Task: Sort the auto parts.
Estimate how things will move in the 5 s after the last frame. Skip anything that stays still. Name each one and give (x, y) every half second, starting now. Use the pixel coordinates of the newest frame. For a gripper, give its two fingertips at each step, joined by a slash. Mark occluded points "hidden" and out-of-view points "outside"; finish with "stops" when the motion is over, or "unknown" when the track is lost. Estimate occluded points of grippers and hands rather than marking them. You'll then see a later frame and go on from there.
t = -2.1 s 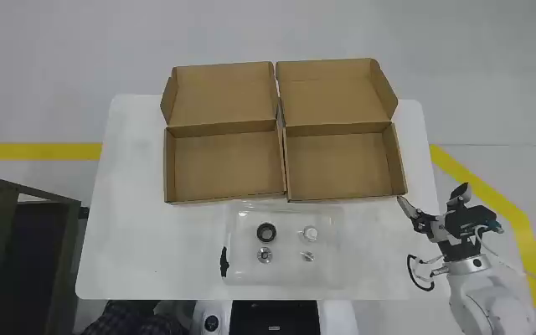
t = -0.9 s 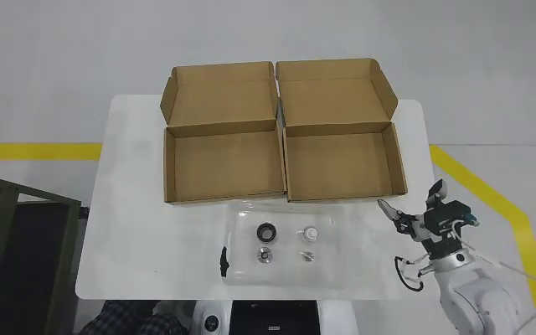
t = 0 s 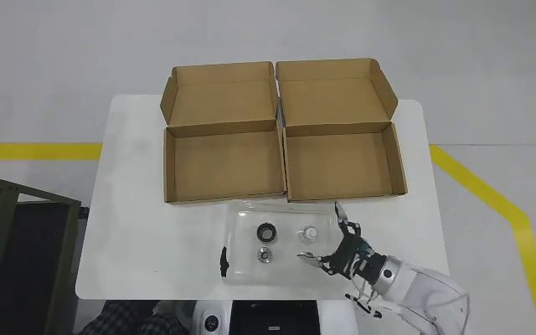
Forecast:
white plastic bottle: (309, 234) (309, 234) (309, 234) (309, 234) (304, 234) (294, 235) (302, 223) (318, 201) (318, 185) (313, 172) (308, 158)
robot's right gripper: (297, 261)/(329, 206) (290, 272)/(315, 217) (293, 264)/(319, 214) (297, 245)/(311, 220) (294, 241)/(302, 225) (285, 244)/(293, 227) (293, 231)/(301, 216) (311, 207)/(320, 193) (312, 179)/(324, 167) (301, 164)/(312, 153) (301, 160)/(310, 149)

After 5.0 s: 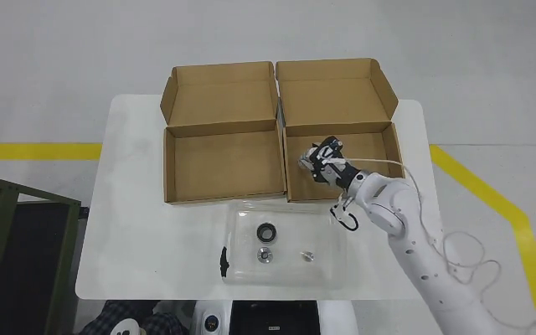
robot's right gripper: (301, 160)/(310, 149) (295, 165)/(318, 140) (297, 190)/(331, 142) (295, 244)/(321, 186) (303, 267)/(319, 208) (305, 271)/(317, 215) (306, 273)/(314, 225) (305, 271)/(309, 231) (304, 269)/(307, 239) (303, 266)/(304, 245) (301, 259)/(302, 251)

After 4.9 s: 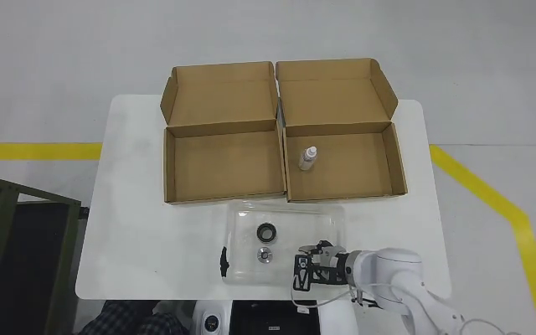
small silver part with yellowish base: (307, 255) (297, 243) (304, 221) (313, 206) (325, 197) (320, 189) (328, 179) hidden hidden hidden hidden
robot's right gripper: (302, 260)/(303, 252) (293, 248)/(295, 239) (295, 228)/(299, 219) (317, 205)/(321, 197) (324, 202)/(328, 193) (316, 193)/(321, 185) (321, 182)/(325, 175) (322, 174)/(326, 168) (321, 171)/(324, 166) (315, 175)/(328, 154) (310, 186)/(325, 161)

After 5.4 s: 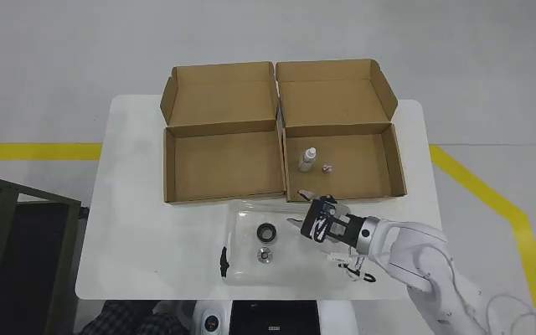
black cylindrical sleeve: (266, 233) (266, 233) (266, 233) (266, 232) (265, 230) (264, 228) (263, 227) (264, 225) (276, 214) (286, 202) (289, 198)
robot's right gripper: (288, 222)/(300, 192) (272, 243)/(283, 209) (265, 250)/(275, 215) (260, 248)/(270, 214) (259, 245)/(268, 213) (257, 243)/(265, 216) (256, 236)/(263, 213) (253, 241)/(261, 216) (266, 227)/(276, 202) (276, 215)/(287, 192) (278, 209)/(288, 188)

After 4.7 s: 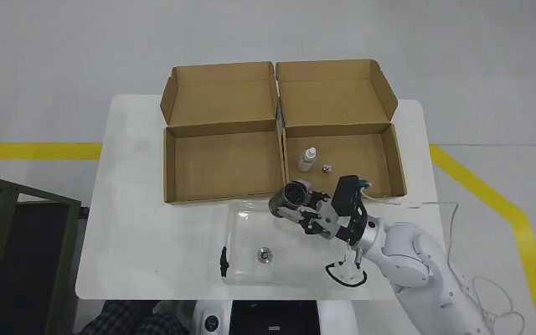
black cylindrical sleeve: (289, 198) (289, 198) (287, 197) (271, 189) (255, 169) (249, 152) (250, 147) (252, 148) (253, 150) stops
robot's right gripper: (278, 210)/(288, 188) (278, 209)/(288, 188) (277, 209)/(288, 188) (259, 200)/(271, 179) (244, 179)/(256, 159) (238, 162)/(251, 144) (238, 154)/(252, 138) (242, 154)/(255, 138) (243, 157)/(257, 140) (235, 159)/(258, 128) (225, 193)/(248, 145)

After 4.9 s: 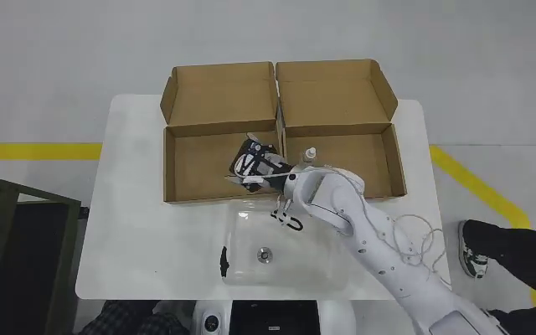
silver metal bushing: (265, 255) (265, 255) (265, 255) (265, 255) (265, 255) (265, 255) (265, 255) (257, 244) (250, 232) (246, 216) (248, 194)
robot's right gripper: (225, 182)/(249, 138) (230, 238)/(246, 181) (256, 269)/(264, 209) (262, 273)/(266, 223) (263, 276)/(266, 230) (258, 272)/(261, 237) (256, 263)/(258, 246) (247, 258)/(249, 240) (237, 247)/(240, 227) (236, 224)/(242, 205) (237, 202)/(245, 185)

